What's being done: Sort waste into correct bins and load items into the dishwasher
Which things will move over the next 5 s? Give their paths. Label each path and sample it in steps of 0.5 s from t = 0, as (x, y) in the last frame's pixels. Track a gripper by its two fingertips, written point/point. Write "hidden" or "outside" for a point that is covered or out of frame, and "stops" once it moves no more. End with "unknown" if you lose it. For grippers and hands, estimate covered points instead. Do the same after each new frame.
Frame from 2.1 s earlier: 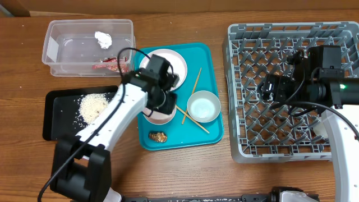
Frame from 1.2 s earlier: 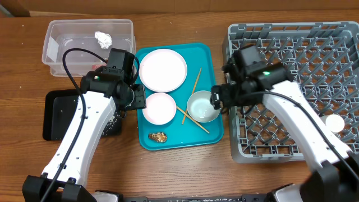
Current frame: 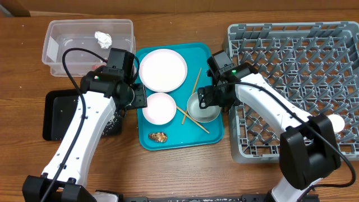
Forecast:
pale grey bowl: (204, 106) (204, 106) (204, 106) (199, 107) (195, 108) (196, 103) (213, 67) hidden hidden hidden (346, 53)
wooden chopstick: (186, 114) (186, 114) (186, 114) (184, 116) (182, 118) (178, 121) stops
wooden chopstick: (192, 96) (192, 96) (192, 96) (188, 96) (185, 96) stops
robot's left gripper: (128, 103)/(144, 100) (128, 103)/(144, 100) (128, 103)/(144, 100) (127, 103)/(144, 100) (127, 102)/(145, 99) (127, 102)/(145, 99) (127, 101)/(146, 98) (127, 99)/(146, 96) (127, 94)/(148, 91) stops
robot's right gripper: (202, 104)/(224, 102) (201, 104)/(223, 101) (200, 104)/(223, 101) (199, 111)/(221, 109) (206, 111)/(212, 111) (211, 113)/(211, 113) (239, 66)/(239, 66) (340, 36)/(340, 36) outside outside (346, 66)/(346, 67)

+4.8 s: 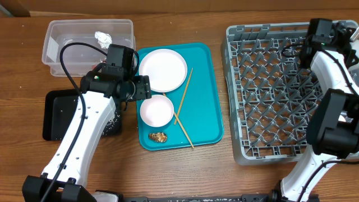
pale grey bowl: (353, 54) (335, 51) hidden hidden hidden hidden (321, 52) (321, 53) (318, 50) (316, 49) hidden
white cup: (330, 125) (336, 118) hidden (338, 117) (338, 117) (337, 117) (337, 118) (337, 118) (337, 118) (337, 118) hidden
robot's right gripper: (355, 64)/(356, 64) (329, 69)/(332, 70) (319, 67)/(331, 70) (325, 61)/(342, 67) (304, 60)/(319, 64) (284, 56)/(293, 57) (307, 59)/(315, 62) (334, 67)/(338, 69) (298, 56)/(302, 57) (279, 79)/(285, 81) (261, 100)/(267, 101)

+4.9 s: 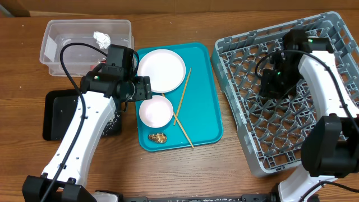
pale grey bowl: hidden (317, 49) (325, 54) stops
small pink bowl: (156, 111) (156, 111) (156, 111) (156, 111) (156, 111) (156, 111) (156, 111) (158, 112) (167, 102) (179, 86) hidden
robot's left gripper: (125, 94)/(148, 90) (125, 94)/(148, 91) (125, 95)/(148, 91) (125, 95)/(148, 91) (125, 95)/(148, 91) (121, 100)/(144, 96) (91, 114)/(116, 102) (86, 118)/(110, 102) (86, 117)/(110, 102) (86, 115)/(110, 99) (86, 113)/(110, 98)
robot's right gripper: (261, 96)/(267, 98) (256, 109)/(263, 110) (251, 106)/(257, 108) (249, 105)/(255, 106) (248, 104)/(255, 105) (249, 88)/(261, 90) (198, 89)/(211, 86) (171, 111)/(181, 108) (178, 107)/(178, 107) (247, 51)/(248, 51) (340, 45)/(340, 45)

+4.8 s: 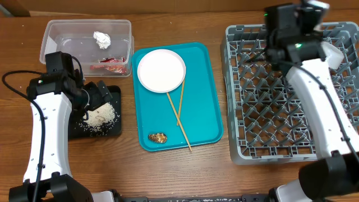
small pink bowl: hidden hidden (319, 56) (308, 57) hidden hidden hidden hidden hidden (288, 77) (288, 77)
wooden chopstick: (179, 122) (179, 122) (179, 122) (179, 122) (179, 122) (179, 122) (179, 122) (180, 121) (181, 121) (188, 114) (207, 97)
wooden chopstick: (181, 97) (181, 97) (181, 97) (181, 97) (181, 97) (181, 97) (181, 97) (181, 97) (181, 97) (186, 97) (199, 96)
robot's right gripper: (320, 39)/(320, 39) (334, 52)/(334, 52) (324, 64)/(324, 64) (308, 66)/(308, 66) (287, 83)/(305, 85) (267, 68)/(298, 77) (203, 96)/(230, 94) (182, 128)/(204, 120) (183, 139)/(199, 132) (190, 137)/(194, 135) (196, 135)/(197, 135)

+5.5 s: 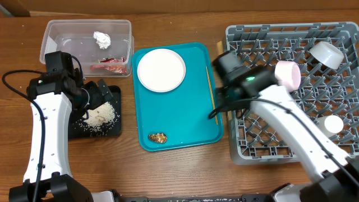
wooden chopstick: (225, 81) (251, 79) (246, 95) (243, 102) stops
wooden chopstick: (211, 95) (211, 95) (211, 95) (211, 95) (211, 95) (211, 95) (209, 96) (205, 97) (204, 97) (215, 87) (237, 67)
robot's right gripper: (228, 103)/(228, 103) (249, 107)/(250, 107) (245, 116)/(247, 115) (242, 116)/(250, 115) (217, 86)/(235, 82) (199, 98)/(214, 93) (199, 107)/(213, 102) (204, 107)/(209, 105) (207, 107)/(207, 107) (207, 96)/(207, 96) (242, 85)/(243, 85)

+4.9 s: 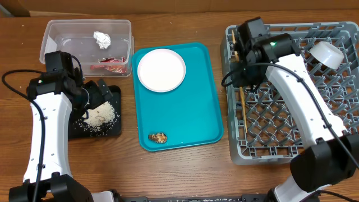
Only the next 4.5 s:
pinkish-white plate: (161, 71) (161, 71) (161, 71) (162, 71) (164, 74) (167, 77) (182, 72) (225, 27) hidden hidden
wooden chopstick: (237, 64) (239, 77) (240, 90) (242, 101) stops
robot's right gripper: (240, 81)/(240, 81) (243, 101)/(243, 101) (238, 95)/(245, 94) (197, 59)/(215, 54) (181, 70)/(198, 66) (190, 74)/(191, 73) (202, 74)/(202, 74) (260, 28)/(260, 28) (292, 48)/(292, 48) (266, 55)/(288, 56)

